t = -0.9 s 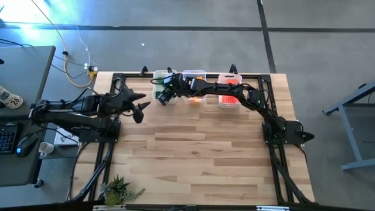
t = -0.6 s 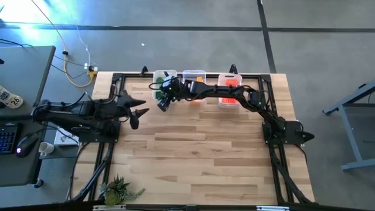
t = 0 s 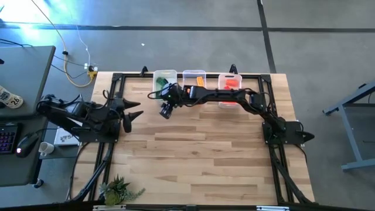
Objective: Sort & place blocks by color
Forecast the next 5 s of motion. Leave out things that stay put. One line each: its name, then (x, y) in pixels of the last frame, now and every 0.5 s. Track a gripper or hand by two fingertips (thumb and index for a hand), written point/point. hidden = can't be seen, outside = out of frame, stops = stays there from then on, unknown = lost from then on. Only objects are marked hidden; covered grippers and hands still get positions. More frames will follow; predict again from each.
robot's left gripper: (141, 104)/(144, 112) (142, 107)/(145, 115) (146, 106)/(149, 113) (149, 108)/(151, 115) (150, 110)/(151, 117) stops
robot's right gripper: (161, 107)/(164, 101) (173, 115)/(176, 109) (187, 110)/(189, 103) (209, 114)/(212, 108) (220, 112)/(223, 107) (226, 115)/(228, 110) (227, 116)/(229, 111) (229, 113)/(231, 107) (232, 112)/(233, 106) (231, 114)/(233, 108) (231, 116)/(233, 110)

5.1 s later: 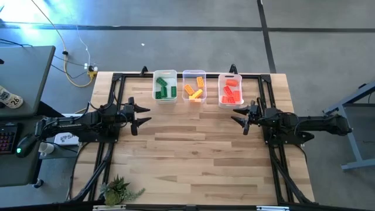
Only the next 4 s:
human hand: outside outside outside outside outside (0, 159)/(4, 154) (5, 155)/(11, 148) (11, 150)/(19, 142) (15, 147)/(26, 138)

